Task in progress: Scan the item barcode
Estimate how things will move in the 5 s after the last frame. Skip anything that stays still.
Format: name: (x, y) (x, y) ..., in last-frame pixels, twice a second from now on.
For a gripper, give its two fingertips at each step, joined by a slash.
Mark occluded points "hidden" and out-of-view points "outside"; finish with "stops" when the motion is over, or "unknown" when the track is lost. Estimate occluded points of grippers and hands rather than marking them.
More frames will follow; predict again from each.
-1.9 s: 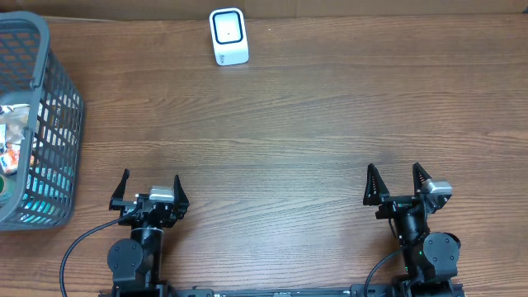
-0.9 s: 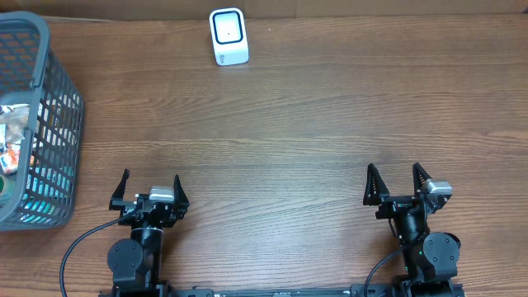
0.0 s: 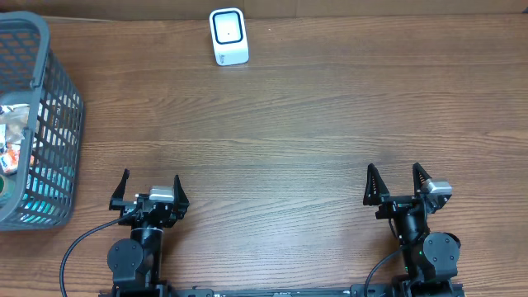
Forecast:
robot's left gripper: (128, 172)/(175, 176) (128, 172)/(175, 177) (129, 171)/(175, 177) (132, 172)/(179, 180) (133, 139)/(182, 154) (161, 121)/(201, 134) (150, 122)/(192, 114) (20, 111)/(60, 70) outside outside outside

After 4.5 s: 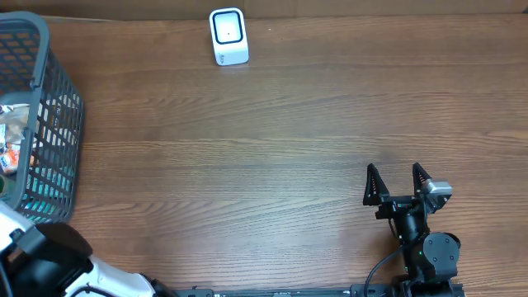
jar with green lid: (3, 188) (3, 188) (3, 188) (3, 188) (3, 188) (3, 188) (3, 188) (2, 180) hidden (92, 26) (150, 56)
robot's left gripper: outside outside outside outside outside/(5, 171) outside/(3, 173) outside/(1, 174) outside outside (3, 37)/(35, 16) (144, 52)/(177, 45)

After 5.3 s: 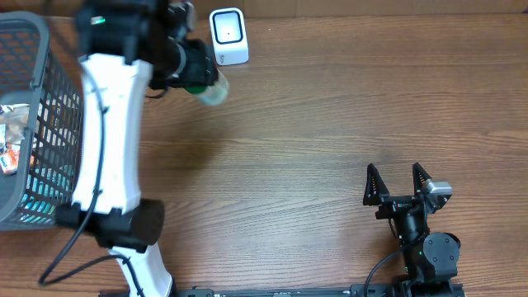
jar with green lid: (208, 85) (229, 126) (231, 136) (227, 138) stops
robot's left gripper: (188, 83)/(218, 80) (218, 119)/(244, 118) (214, 134)/(239, 133) (209, 135)/(243, 133) (205, 123)/(243, 119) (130, 83)/(177, 67) outside outside/(7, 144) (19, 198)/(39, 162) (36, 200)/(54, 168) (43, 193)/(52, 178)

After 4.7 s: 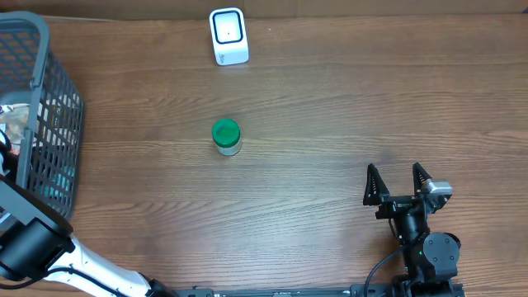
teal wipes packet: (50, 181) (50, 183) (19, 154) (30, 81) (181, 88) (253, 120) (277, 145) stops
robot's left gripper: (39, 199)/(56, 170) (46, 193)/(53, 180) (10, 161)/(17, 148) (5, 77)/(17, 63) (180, 72)/(196, 69) (265, 116)/(279, 117) (264, 134)/(292, 135) (254, 111)/(286, 110) (105, 92)/(151, 71) outside/(17, 97) outside/(19, 134)

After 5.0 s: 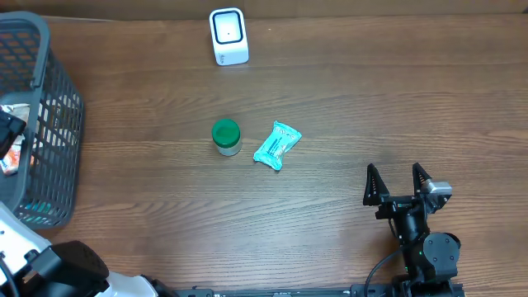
small teal tissue pack: (36, 211) (51, 213) (57, 214) (57, 214) (60, 212) (42, 199) (53, 186) (112, 174) (172, 162) (192, 170) (196, 165)
robot's left gripper: outside/(19, 134) (16, 198)/(42, 155) (22, 201)/(46, 162) (44, 212)/(62, 180) (55, 221)/(69, 196) (59, 211)/(60, 210) outside (85, 92)/(86, 91) (181, 145)/(182, 144) (177, 160)/(195, 156) (152, 150)/(187, 142)

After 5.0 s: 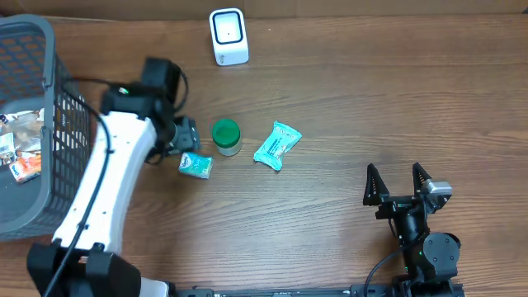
robot's left gripper: (152, 150)/(187, 142) (112, 135)/(150, 125) (69, 148)/(107, 131) (55, 156)/(92, 135) (45, 161)/(82, 137) (43, 123)/(79, 96) outside outside outside/(12, 161) outside/(26, 159) outside/(26, 154)

